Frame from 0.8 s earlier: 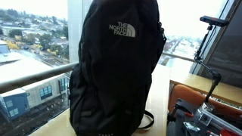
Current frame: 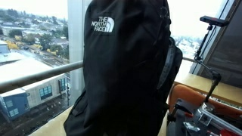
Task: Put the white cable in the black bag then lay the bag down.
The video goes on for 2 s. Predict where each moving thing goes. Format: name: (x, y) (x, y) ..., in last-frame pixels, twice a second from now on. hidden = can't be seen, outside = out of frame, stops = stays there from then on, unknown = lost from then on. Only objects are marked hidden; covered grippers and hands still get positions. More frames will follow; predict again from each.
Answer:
black backpack: (124, 72) (120, 74) (121, 76) (121, 99) (120, 105)

